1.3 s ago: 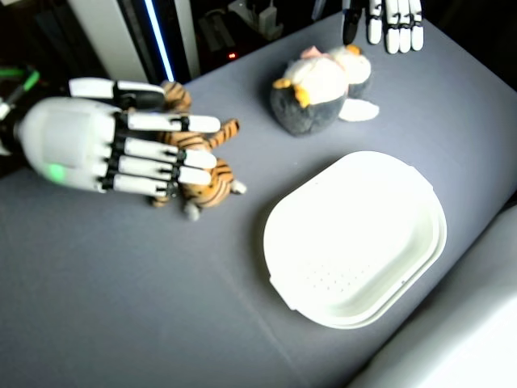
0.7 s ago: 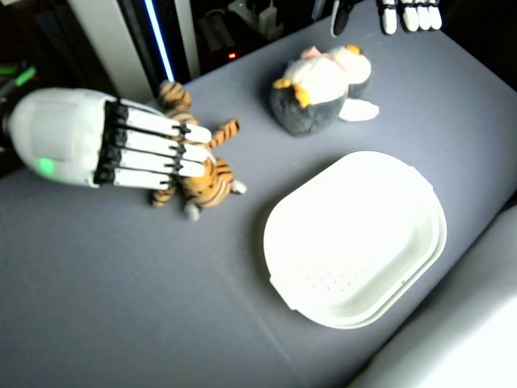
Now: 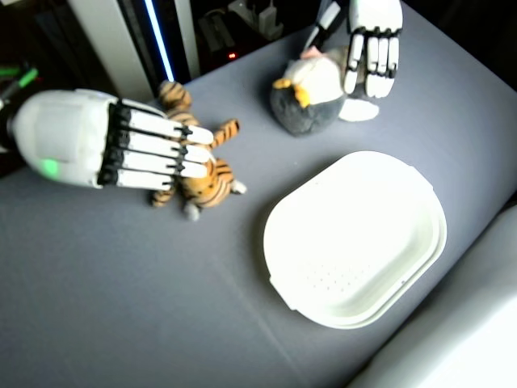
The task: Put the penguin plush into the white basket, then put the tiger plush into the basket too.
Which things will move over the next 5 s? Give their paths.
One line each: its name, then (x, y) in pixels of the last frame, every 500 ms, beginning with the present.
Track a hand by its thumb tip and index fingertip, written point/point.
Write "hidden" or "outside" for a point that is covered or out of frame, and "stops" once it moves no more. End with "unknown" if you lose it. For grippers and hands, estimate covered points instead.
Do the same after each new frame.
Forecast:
penguin plush: (322, 90) (354, 98) (386, 107) (394, 126) (397, 149) (398, 167) stops
tiger plush: (196, 154) (196, 154) (196, 154) (196, 154) (196, 154) (199, 156) (213, 163) (227, 171) (250, 186) (284, 211) (319, 237)
left robot hand: (169, 122)/(212, 137) (170, 124)/(212, 138) (172, 126)/(212, 139) (173, 118)/(210, 125) (175, 109)/(208, 108) (179, 102)/(209, 96) (194, 110)/(225, 105) (209, 117)/(240, 113) (218, 119)/(253, 118) (216, 112)/(263, 117) (215, 106)/(272, 116)
right robot hand: (307, 51)/(349, 91) (345, 53)/(388, 90) (383, 55)/(428, 88) (372, 49)/(423, 69) (349, 40)/(407, 45) (331, 34)/(395, 26) (332, 36)/(394, 29) (334, 38)/(394, 32) (336, 40)/(395, 31) (339, 40)/(398, 24) (342, 40)/(402, 16)

